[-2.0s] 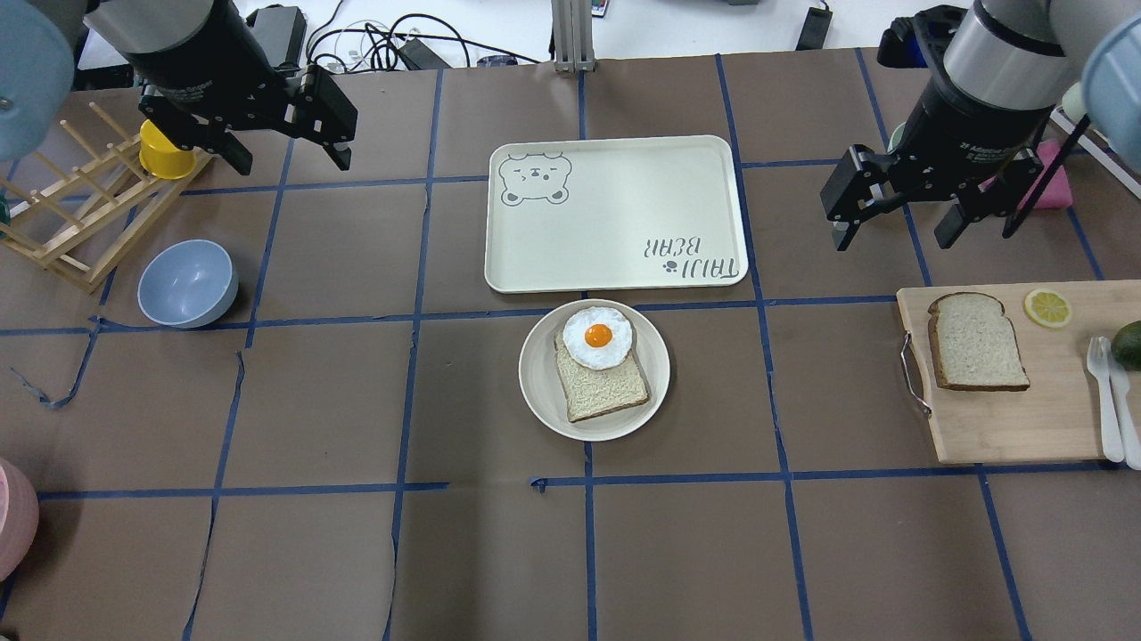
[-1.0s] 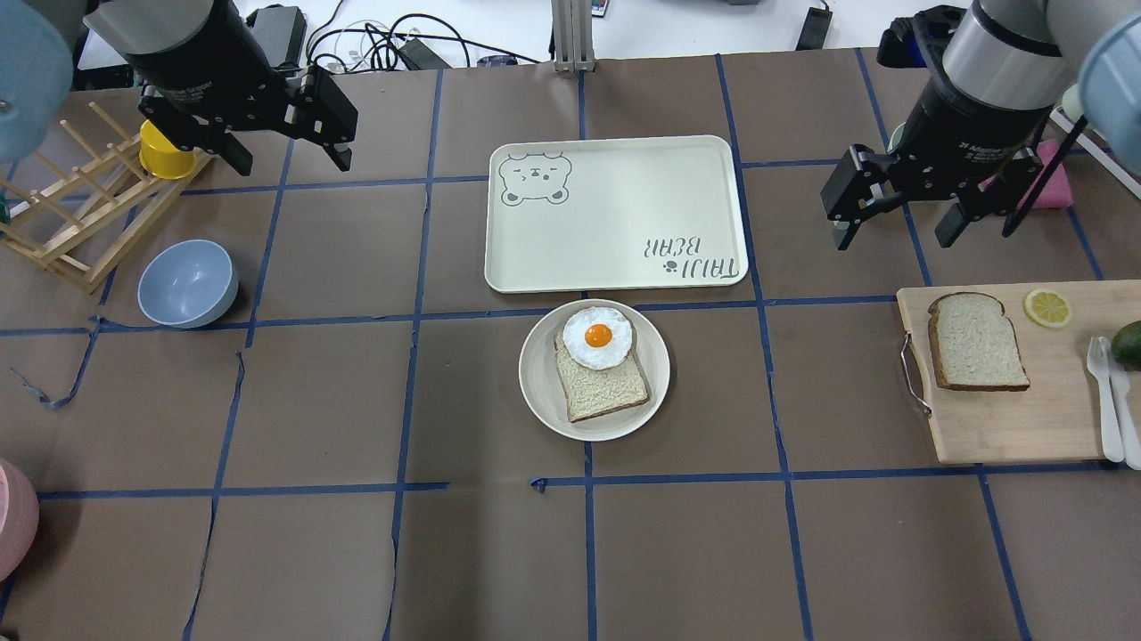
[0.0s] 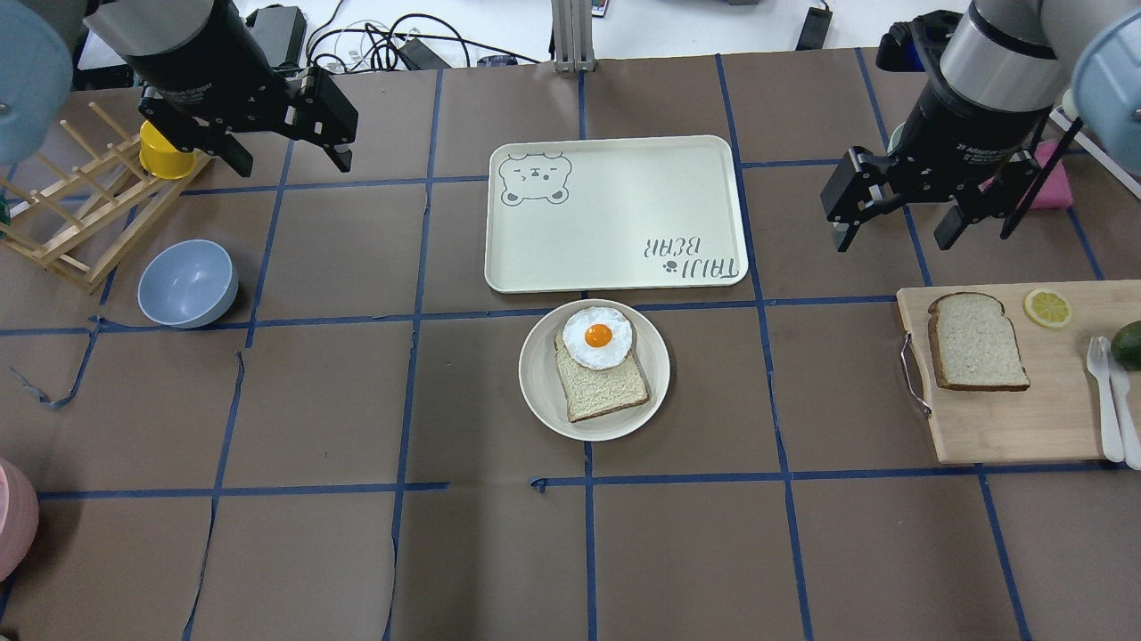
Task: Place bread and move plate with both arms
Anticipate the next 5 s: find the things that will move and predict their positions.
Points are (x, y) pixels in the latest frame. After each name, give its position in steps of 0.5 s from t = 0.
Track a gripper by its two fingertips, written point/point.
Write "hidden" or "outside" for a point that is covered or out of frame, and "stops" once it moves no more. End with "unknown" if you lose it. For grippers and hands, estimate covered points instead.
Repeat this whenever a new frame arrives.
robot's right gripper: (842, 244)/(936, 242) (844, 244)/(938, 243) (867, 245)/(957, 248) (905, 244)/(985, 255) (916, 265)/(988, 278) (926, 291)/(976, 300) (922, 303)/(968, 311) (926, 310)/(964, 316) (928, 315)/(956, 320) (943, 318)/(946, 319) (949, 311)/(952, 312)

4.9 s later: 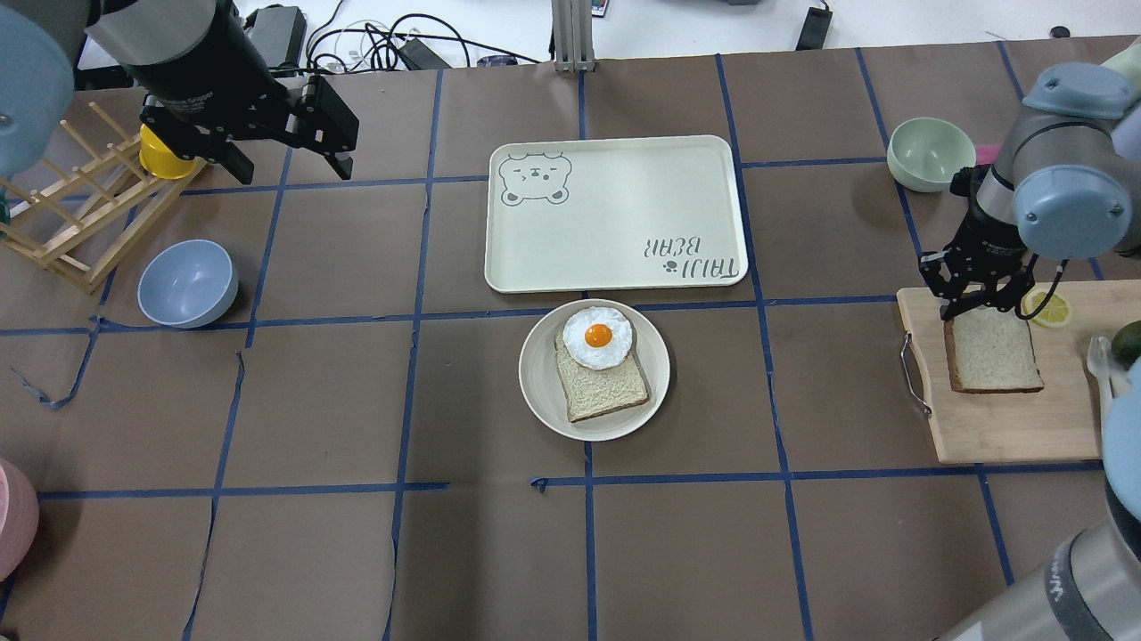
bread slice with dark crust: (991, 344) (992, 325) (976, 308) (922, 295) (840, 294) (707, 313) (620, 329) (603, 337) (593, 339) stops
robot's left gripper: (254, 177)/(345, 171) (254, 177)/(345, 171) (254, 177)/(345, 171) (254, 177)/(345, 172) (254, 178)/(345, 173) (254, 178)/(345, 173) (254, 178)/(345, 173) (254, 178)/(345, 173) (254, 178)/(345, 173) (254, 178)/(345, 173) (273, 197)/(362, 191)
robot's right gripper: (947, 314)/(950, 315) (954, 299)/(957, 300) (956, 270)/(959, 270) (902, 254)/(905, 255) (759, 241)/(762, 242) (632, 266)/(634, 267) (583, 300)/(586, 300) (569, 314)/(572, 315) (557, 309)/(590, 315) (581, 242)/(650, 258) (719, 178)/(799, 194)

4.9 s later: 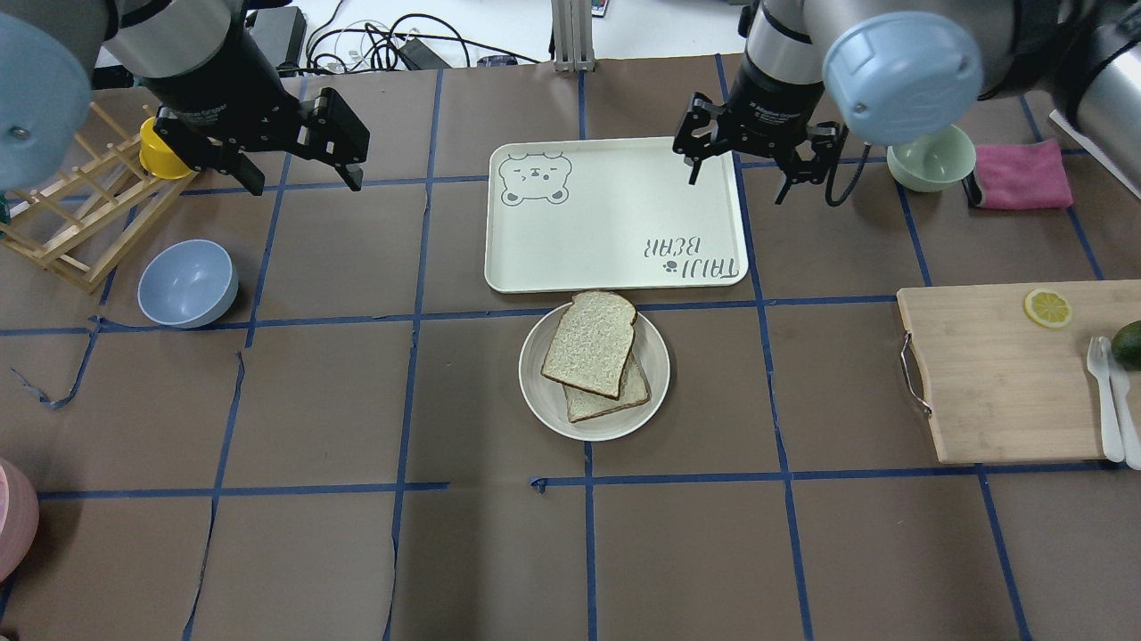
bread slice with dark crust: (590, 344) (590, 344) (590, 344) (590, 344) (590, 344) (590, 344) (591, 344) (595, 343) (599, 342) (598, 324) (593, 294)
round cream plate: (594, 369) (594, 369) (594, 369) (594, 369) (594, 369) (594, 369) (594, 369) (597, 369) (600, 369) (598, 351) (593, 322)
pale bread slice: (601, 372) (601, 372) (601, 372) (601, 372) (601, 372) (601, 372) (601, 372) (604, 372) (607, 372) (605, 355) (600, 325)
robot's left gripper: (265, 188)/(355, 183) (329, 239)/(410, 224) (427, 287)/(499, 271) (449, 327)/(513, 313) (471, 351)/(533, 336) (475, 362)/(535, 348) (472, 372)/(531, 360) (479, 376)/(531, 365) (522, 384)/(545, 377) (533, 372)/(535, 372) (531, 349)/(534, 348)
robot's right gripper: (694, 181)/(772, 199) (792, 196)/(886, 203) (813, 197)/(909, 203) (815, 196)/(911, 198) (815, 200)/(911, 202) (814, 200)/(911, 202) (813, 206)/(910, 207) (813, 212)/(909, 214) (812, 216)/(909, 217) stops

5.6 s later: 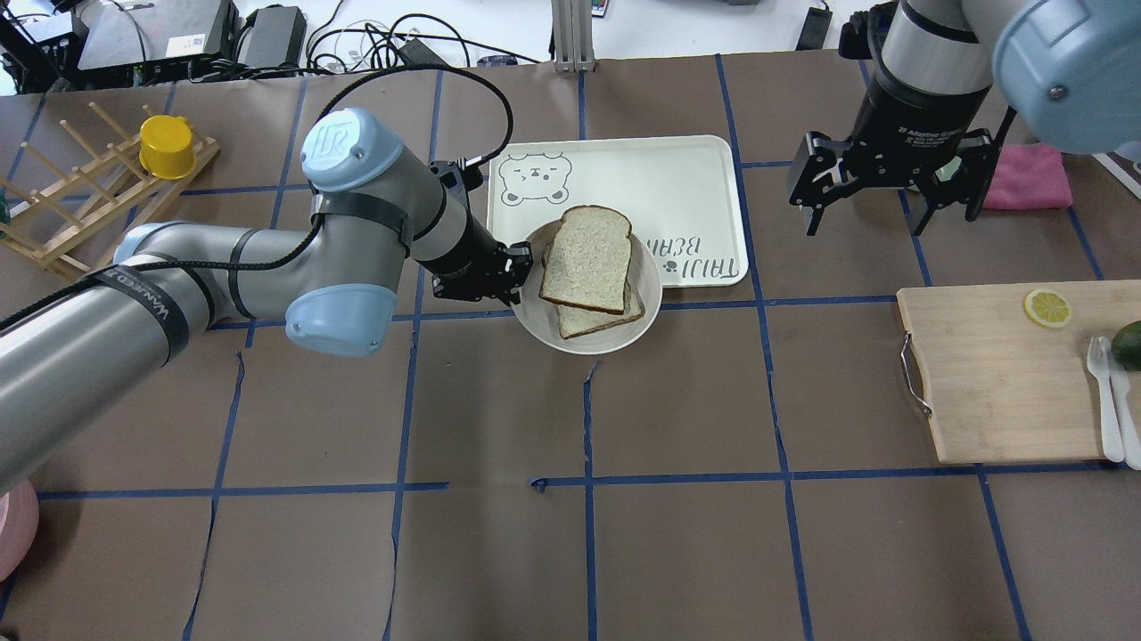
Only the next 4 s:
bread slice with dark crust: (587, 258) (593, 224) (599, 189) stops
round cream plate: (587, 287) (591, 247) (595, 208) (598, 192) (601, 201) stops
pale bread slice: (594, 290) (597, 251) (601, 213) (604, 197) (608, 207) stops
robot's left gripper: (512, 299)/(515, 298) (509, 221)/(512, 220) (525, 187)/(527, 187) (531, 202)/(534, 202) (511, 200)/(547, 187) (449, 156)/(517, 141) (316, 146)/(405, 146) (269, 172)/(362, 170) (259, 176)/(353, 173)
robot's right gripper: (813, 229)/(908, 229) (813, 233)/(908, 233) (813, 233)/(908, 233) (813, 233)/(908, 233) (813, 232)/(908, 233) (815, 221)/(912, 222) (812, 196)/(908, 198) stops

